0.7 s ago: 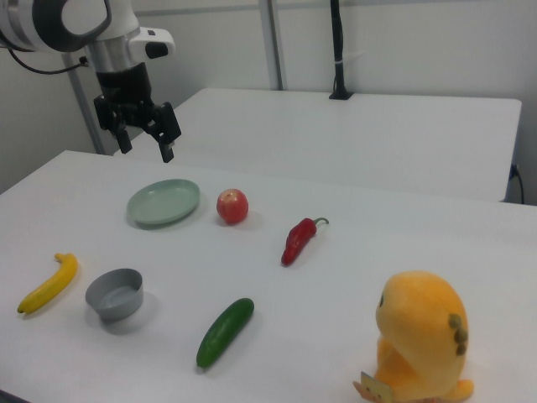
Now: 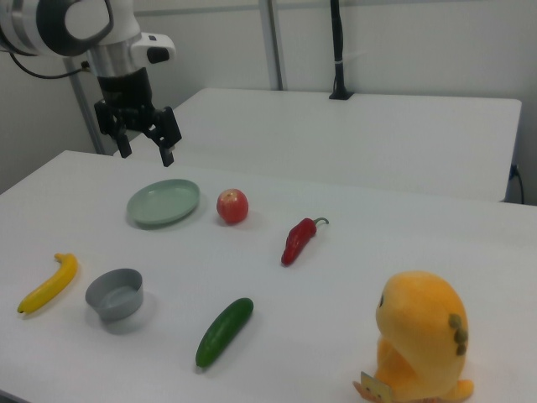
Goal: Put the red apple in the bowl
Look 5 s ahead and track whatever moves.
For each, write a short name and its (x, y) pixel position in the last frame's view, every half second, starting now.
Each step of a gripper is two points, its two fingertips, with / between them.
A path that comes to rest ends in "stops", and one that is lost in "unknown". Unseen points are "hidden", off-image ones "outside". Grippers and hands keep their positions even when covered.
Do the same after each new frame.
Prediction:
red apple: (232, 207) (232, 207) (232, 207) (232, 207) (232, 207) (232, 207) (233, 207) (233, 207) (221, 195) (202, 176) (183, 158)
gripper: (169, 163)/(130, 156) (195, 162)/(159, 156) (221, 154)/(186, 148) (233, 161)/(201, 154) (246, 171)/(214, 165) (246, 190)/(216, 188) (251, 205)/(223, 203) (249, 210)/(224, 210) (249, 208)/(225, 209) (239, 173)/(215, 174) (208, 159)/(182, 159)

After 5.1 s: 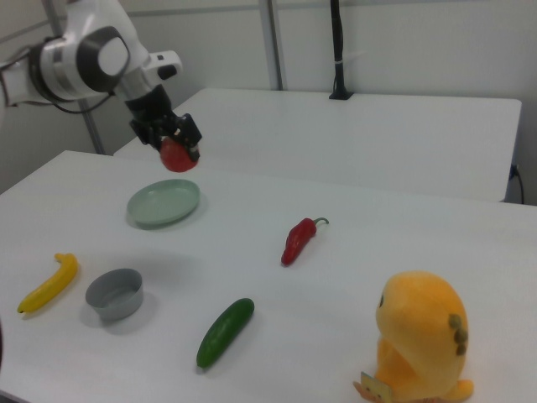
red apple: (179, 154) (153, 194) (127, 234) (105, 270) (105, 273) (106, 275) (109, 282) (111, 288) stops
gripper: (197, 159)/(171, 158) (153, 210)/(124, 208) (137, 261)/(107, 259) (124, 276)/(94, 275) (123, 280)/(94, 278) (126, 280)/(96, 278) (130, 273)/(96, 270) (129, 203)/(96, 201) (143, 159)/(108, 153) (157, 154)/(117, 147) (163, 158)/(122, 152)

